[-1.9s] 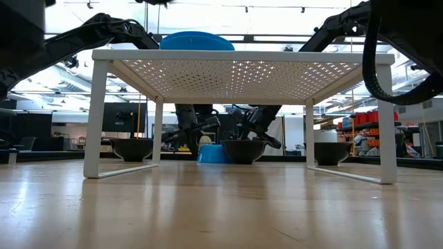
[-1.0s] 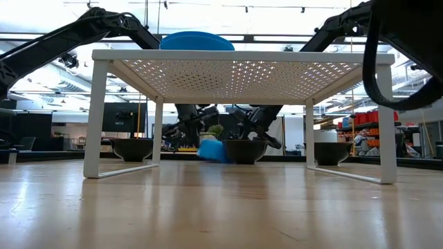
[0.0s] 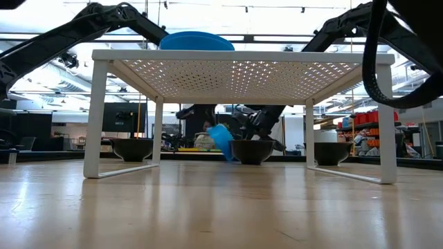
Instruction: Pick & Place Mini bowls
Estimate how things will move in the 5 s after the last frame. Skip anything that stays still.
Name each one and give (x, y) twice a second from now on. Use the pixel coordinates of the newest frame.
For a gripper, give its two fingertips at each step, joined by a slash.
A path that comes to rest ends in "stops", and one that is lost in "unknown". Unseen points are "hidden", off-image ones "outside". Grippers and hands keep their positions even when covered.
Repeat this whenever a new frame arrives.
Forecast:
blue plastic bowl: (221, 142) (208, 152) (207, 152) (206, 153) (206, 153) (206, 153) (206, 153) (207, 153) (208, 153) (200, 110) (191, 68)
robot's left gripper: (219, 126)/(219, 126) (223, 125)/(223, 125) (217, 125)/(218, 124) (196, 134)/(207, 129) (191, 137)/(202, 134) (184, 137)/(194, 134) (185, 144)/(196, 142) (189, 151)/(197, 149) (192, 149)/(193, 149) (195, 121)/(195, 121) (184, 82)/(184, 82)
robot's right gripper: (237, 148)/(244, 153) (228, 141)/(235, 147) (233, 142)/(239, 148) (235, 144)/(242, 149) (236, 144)/(242, 149) (236, 144)/(242, 149) (236, 144)/(242, 149) (237, 144)/(243, 149) (240, 138)/(244, 142) (244, 103)/(247, 107) (255, 68)/(258, 74)

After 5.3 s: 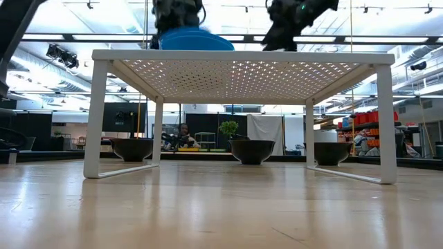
blue plastic bowl: (186, 42) (189, 28) (193, 13) (195, 14) (197, 24) (199, 34) (200, 40) (199, 44) stops
robot's left gripper: (176, 56)/(176, 56) (174, 15)/(174, 15) (173, 11)/(173, 11) (176, 18)/(176, 18) (175, 23)/(175, 23) (174, 49)/(174, 48) (170, 52)/(176, 50) (173, 41)/(192, 32) (182, 48)/(199, 40) (191, 43)/(207, 33) (195, 39)/(207, 30)
robot's right gripper: (261, 42)/(263, 48) (271, 0)/(271, 10) outside outside/(271, 0) outside/(273, 1) outside/(275, 3) outside/(277, 5) outside/(277, 5) outside/(278, 5) outside/(277, 5) outside/(285, 15)

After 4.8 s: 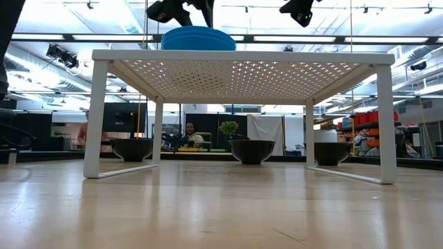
glossy black bowl: (132, 149) (132, 149) (132, 149) (132, 149) (132, 149) (132, 149) (132, 149) (133, 149) (133, 149) (126, 148) (129, 125)
robot's left gripper: (194, 39)/(209, 30) (185, 39)/(192, 29) (167, 42)/(167, 32) (150, 56)/(154, 49) (138, 66)/(147, 62) (150, 68)/(158, 63) (146, 103)/(155, 100) (144, 129)/(154, 126) (132, 150)/(143, 149) (135, 149)/(139, 149) (146, 120)/(147, 119)
robot's right gripper: outside/(278, 6) (299, 15)/(298, 33) (299, 14)/(298, 34) (298, 14)/(298, 34) (294, 12)/(294, 32) (293, 12)/(292, 32) stops

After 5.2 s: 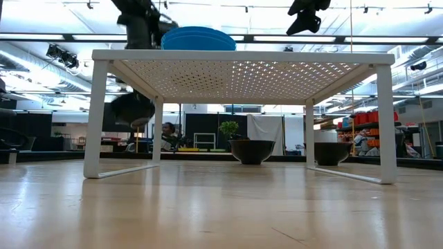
glossy black bowl: (133, 111) (145, 72) (157, 33) (176, 19) (197, 10) (218, 2) (239, 0) hidden hidden hidden hidden
robot's left gripper: (144, 104)/(145, 103) (140, 57)/(141, 57) (151, 20)/(150, 20) (150, 16)/(149, 16) outside outside outside outside outside outside outside
robot's right gripper: (287, 9)/(287, 29) (287, 9)/(286, 28) (293, 3)/(290, 26) outside/(288, 8) outside outside outside outside outside outside outside

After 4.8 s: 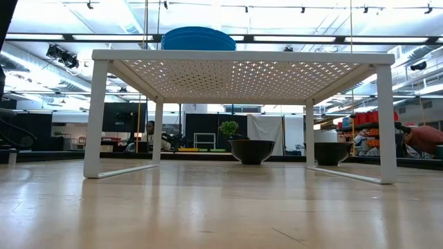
glossy black bowl: hidden hidden hidden hidden (272, 2) (289, 21) (289, 38) (288, 40) (287, 41) stops
robot's right gripper: outside outside outside outside outside (312, 2)/(311, 2) (309, 21)/(308, 21) (299, 23)/(298, 24) (302, 23)/(300, 24) (310, 14)/(297, 21) (310, 20)/(296, 28)

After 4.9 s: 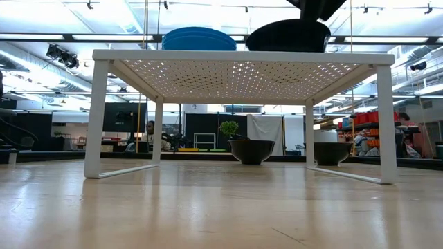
glossy black bowl: (288, 43) (280, 48) (286, 46) stops
robot's left gripper: outside outside outside outside outside (116, 30)/(106, 6) (113, 60)/(104, 40) (113, 70)/(100, 49) (112, 70)/(97, 50) (106, 79)/(90, 63) (116, 61)/(100, 43)
robot's right gripper: (316, 11)/(300, 22) (309, 28)/(296, 36) (336, 3)/(318, 16) (316, 2)/(302, 12) outside outside outside outside stops

